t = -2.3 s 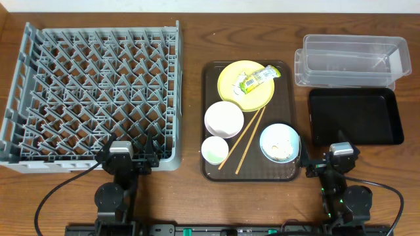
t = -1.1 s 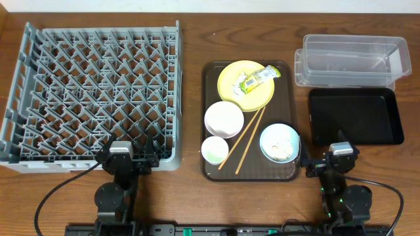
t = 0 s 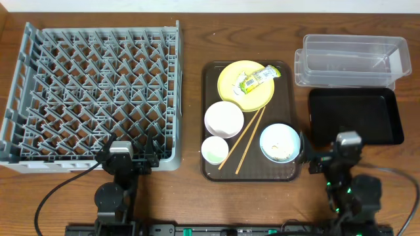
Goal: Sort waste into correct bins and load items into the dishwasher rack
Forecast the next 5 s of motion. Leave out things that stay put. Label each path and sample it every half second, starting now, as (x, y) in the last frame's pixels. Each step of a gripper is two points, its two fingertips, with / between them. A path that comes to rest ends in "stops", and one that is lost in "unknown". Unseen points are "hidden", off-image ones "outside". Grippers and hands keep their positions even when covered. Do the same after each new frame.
green-yellow snack wrapper: (260, 79) (260, 79) (260, 79) (260, 79) hidden hidden (264, 69) (259, 75) hidden hidden hidden
right gripper: (302, 132)/(342, 127) (297, 94)/(325, 74) (266, 87)/(277, 63) (244, 89)/(248, 69) (241, 90)/(252, 74) (244, 90)/(254, 79) (248, 90)/(255, 80) (243, 84)/(249, 69) (243, 84)/(247, 72) (252, 85)/(255, 76) (298, 72)/(301, 64)

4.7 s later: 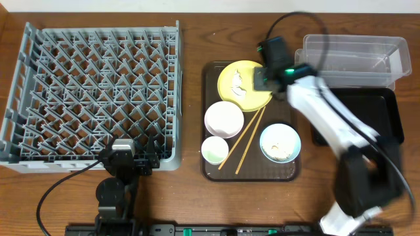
crumpled white napkin: (238, 85) (238, 85) (238, 85) (238, 85) (238, 84) (240, 80) (244, 74) (301, 31) hidden (320, 76) hidden
right gripper: (258, 84)/(260, 75) (325, 64)/(329, 56) (329, 58)/(332, 53) (318, 68)/(312, 51) (264, 78)/(262, 63) (238, 88)/(239, 77) (243, 82)/(245, 76) (297, 49)/(300, 42) (310, 60)/(316, 48) (311, 65)/(319, 47) (304, 75)/(311, 54)

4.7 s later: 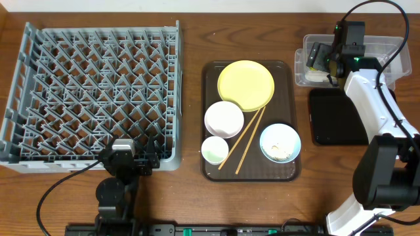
light blue bowl: (280, 143) (280, 143) (280, 143) (280, 143) (281, 144) (284, 142) (291, 123) (307, 106) (317, 105) (325, 105) (334, 104)
rice food scraps: (280, 147) (280, 147) (280, 147) (280, 147) hidden (284, 147) (290, 127) (307, 111) (317, 115) (325, 122) (330, 126)
left gripper: (115, 136)/(152, 136) (114, 137)/(152, 137) (113, 137)/(151, 137) (104, 136)/(145, 135) stops
right gripper: (308, 66)/(316, 45) (301, 84)/(307, 63) (293, 102)/(296, 83) (261, 134)/(267, 123) (258, 151)/(267, 150) (263, 145)/(269, 145) (269, 125)/(275, 124) (288, 107)/(293, 105) (305, 106)/(308, 103) (321, 107)/(321, 102) (333, 107)/(332, 102)

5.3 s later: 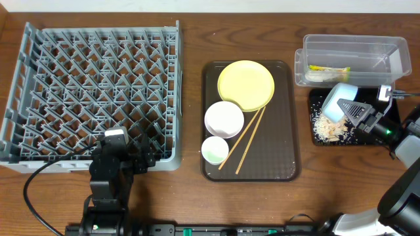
light blue bowl: (339, 102) (345, 103) (350, 104) (349, 100) (348, 97) (344, 94) (328, 82) (300, 61) (275, 51) (271, 108) (277, 130)
right gripper: (339, 106)/(337, 101) (344, 105)/(343, 99) (350, 100)/(350, 94) (351, 97)/(351, 91) (351, 95)/(351, 89) (346, 95)/(345, 89) (329, 85)/(328, 79) (299, 64)/(297, 58) (271, 54)/(269, 49) (259, 110)/(257, 105) (258, 129)/(263, 127)

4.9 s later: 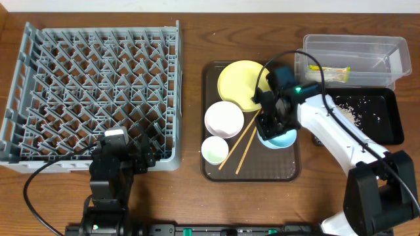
white cup: (215, 150) (215, 150) (215, 150) (219, 155) (214, 150) (224, 112) (217, 113) (223, 107) (226, 106) (227, 108) (222, 108)
left gripper: (104, 136)/(145, 134) (104, 136)/(145, 134) (104, 136)/(145, 134) (104, 136)/(145, 134) (104, 136)/(145, 134) (112, 130)/(149, 129) (151, 109)/(171, 111) (159, 106)/(175, 114) (128, 87)/(141, 92) (144, 93)/(159, 106) (176, 112)/(181, 115)
right gripper: (258, 128)/(263, 127) (256, 133)/(262, 133) (233, 133)/(242, 136) (224, 148)/(230, 153) (221, 139)/(226, 144) (238, 110)/(236, 106) (229, 109)/(228, 105) (236, 105)/(234, 101) (239, 104)/(237, 100) (241, 106)/(239, 102) (236, 102)/(234, 98)

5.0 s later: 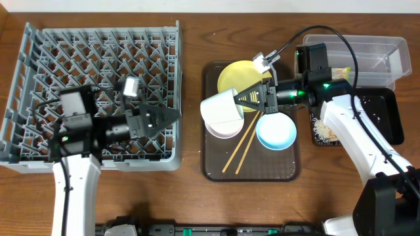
white cup: (222, 108) (220, 110) (218, 112) (218, 109) (218, 105) (217, 101) (217, 96) (196, 98) (144, 93) (118, 119) (117, 123)
left gripper: (176, 112)/(181, 115) (193, 112)/(198, 112) (210, 111)/(216, 109) (215, 106)/(220, 102) (216, 100)/(221, 95) (217, 98)/(222, 94) (217, 96)/(222, 92) (193, 93)/(202, 97) (132, 89)/(152, 94) (107, 115)/(131, 113) (105, 120)/(130, 118)
right gripper: (236, 102)/(234, 98) (234, 103)/(232, 98) (232, 103)/(229, 98) (233, 102)/(231, 94) (234, 100)/(232, 90) (235, 98)/(233, 85) (235, 98)/(234, 85) (241, 106)/(238, 100) (256, 112)/(253, 106) (265, 116)/(262, 109) (280, 116)/(277, 106)

